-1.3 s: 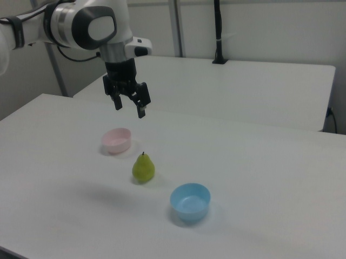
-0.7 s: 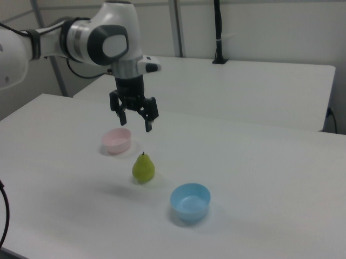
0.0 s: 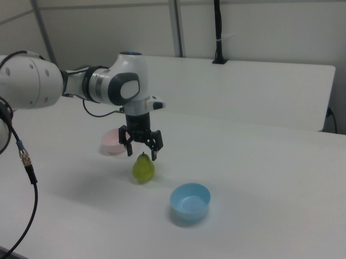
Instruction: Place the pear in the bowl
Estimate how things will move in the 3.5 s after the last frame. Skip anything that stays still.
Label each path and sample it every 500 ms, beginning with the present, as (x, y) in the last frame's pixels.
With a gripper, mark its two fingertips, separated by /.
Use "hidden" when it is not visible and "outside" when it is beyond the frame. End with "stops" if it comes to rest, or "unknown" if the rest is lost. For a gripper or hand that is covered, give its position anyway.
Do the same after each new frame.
green pear: (143, 169) (144, 165) (142, 160) (132, 151) (122, 143) (116, 137) stops
gripper: (154, 160)/(132, 155) (152, 168)/(135, 166) (155, 154)/(141, 152) (139, 129)/(127, 125) (124, 131)/(114, 127) (125, 136)/(113, 131) (124, 125)/(108, 118) (128, 117)/(108, 112)

